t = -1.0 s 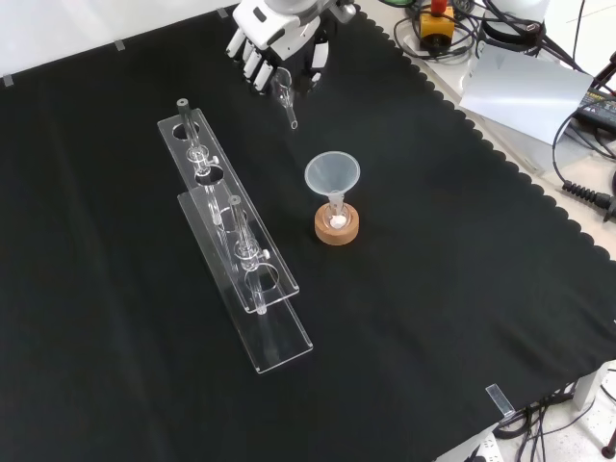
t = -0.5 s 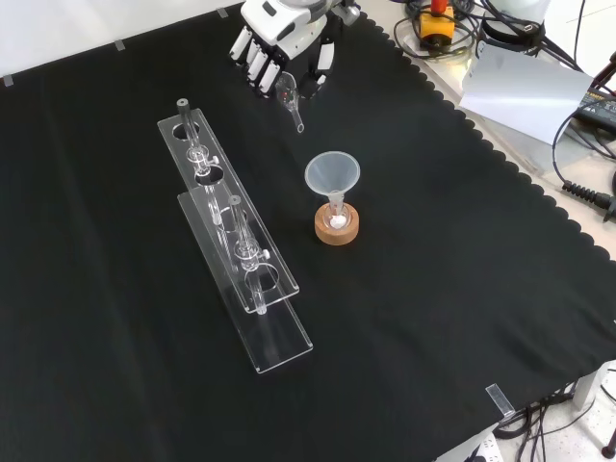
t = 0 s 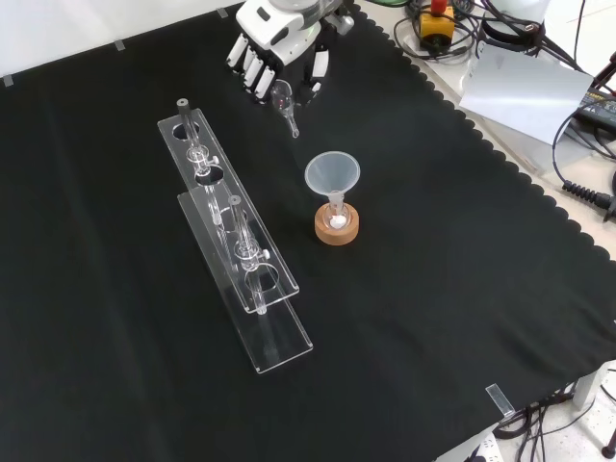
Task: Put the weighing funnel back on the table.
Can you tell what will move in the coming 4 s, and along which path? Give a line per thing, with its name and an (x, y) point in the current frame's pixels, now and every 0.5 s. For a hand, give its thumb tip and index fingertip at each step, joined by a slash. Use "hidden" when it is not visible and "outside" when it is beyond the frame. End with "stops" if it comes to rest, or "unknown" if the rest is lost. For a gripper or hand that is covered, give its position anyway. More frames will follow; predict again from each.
glass weighing funnel: (284, 104) (275, 113) (272, 128) (268, 143) (267, 156) (268, 167) (268, 173) stops
five-fingered robot hand: (302, 101)/(262, 102) (294, 109)/(254, 110) (289, 124)/(250, 125) (286, 139)/(248, 141) (284, 152)/(247, 153) (284, 163)/(247, 165) (284, 171)/(248, 172) (285, 172)/(248, 173) (280, 169)/(242, 172)

